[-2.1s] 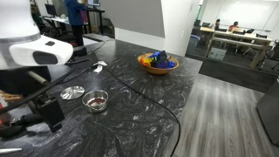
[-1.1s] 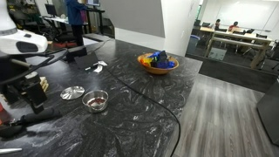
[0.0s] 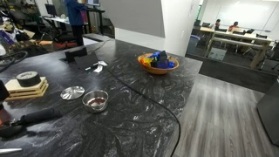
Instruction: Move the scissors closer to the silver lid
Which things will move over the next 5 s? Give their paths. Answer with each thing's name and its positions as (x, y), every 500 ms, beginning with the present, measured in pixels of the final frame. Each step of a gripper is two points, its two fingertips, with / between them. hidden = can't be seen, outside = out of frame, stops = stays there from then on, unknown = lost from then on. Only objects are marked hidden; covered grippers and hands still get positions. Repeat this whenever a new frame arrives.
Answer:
gripper: (0, 108)/outside outside outside outside outside outside outside outside outside stops

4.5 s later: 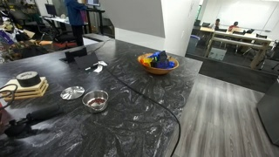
orange-handled scissors: hidden hidden hidden hidden (0, 105) (6, 77) (26, 68) (57, 76) (69, 79) (73, 77) (78, 77)
gripper: outside outside outside outside (2, 78)/outside (3, 54)/(1, 54) (21, 50)/(19, 51) (68, 73)/(67, 73) (71, 72)/(70, 72) (77, 71)/(76, 71) (81, 73)/(80, 73)

